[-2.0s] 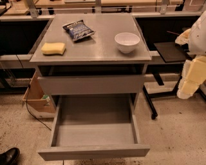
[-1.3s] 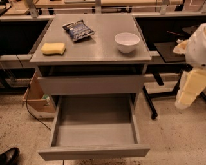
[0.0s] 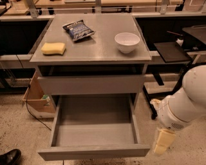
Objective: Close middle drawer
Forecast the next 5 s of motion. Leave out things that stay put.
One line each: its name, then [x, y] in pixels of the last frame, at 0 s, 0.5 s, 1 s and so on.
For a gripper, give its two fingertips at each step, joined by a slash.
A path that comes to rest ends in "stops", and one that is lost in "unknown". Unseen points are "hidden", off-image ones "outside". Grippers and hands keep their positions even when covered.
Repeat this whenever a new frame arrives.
gray wooden drawer: [94, 128] [94, 128] [94, 128] [94, 128] [94, 128] [94, 128] [94, 128] [94, 128] [94, 128] [94, 125] [94, 120]
robot gripper: [151, 102]/[157, 154] [144, 107]/[148, 156] [133, 112]/[133, 159] [125, 118]/[124, 161] [119, 123]/[117, 164] [119, 125]/[115, 164] [116, 127]/[110, 164] [113, 126]/[106, 160] [112, 124]/[105, 153] [110, 128]/[104, 148] [109, 128]/[105, 139]

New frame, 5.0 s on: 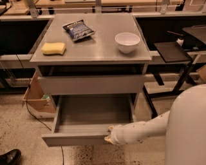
gray wooden drawer: [94, 120] [94, 119] [94, 119] [94, 118] [94, 118] [94, 118] [94, 118] [94, 118] [94, 117] [94, 115] [94, 113]
robot gripper: [109, 128]/[105, 139] [108, 127]/[104, 137] [107, 126]/[104, 135] [108, 123]/[103, 136] [114, 113]/[103, 145] [115, 126]/[106, 150] [109, 143]/[107, 148] [108, 141]/[107, 144] [108, 138]/[107, 140] [108, 135]/[107, 137] [108, 131]/[108, 133]

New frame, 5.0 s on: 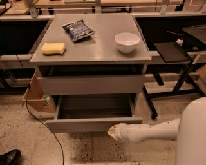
gray wooden drawer: [94, 113] [94, 112] [94, 112] [94, 111] [94, 109] [94, 108] [94, 106] [94, 105] stops
robot gripper: [108, 131]/[108, 133] [110, 129]/[109, 131] [113, 126]/[112, 128] [114, 124]/[114, 125] [113, 121]/[112, 122] [111, 118]/[111, 120] [111, 115]/[110, 117] [111, 113]/[110, 115] [110, 111]/[110, 113] [112, 111]/[111, 112] [117, 113]/[117, 115]

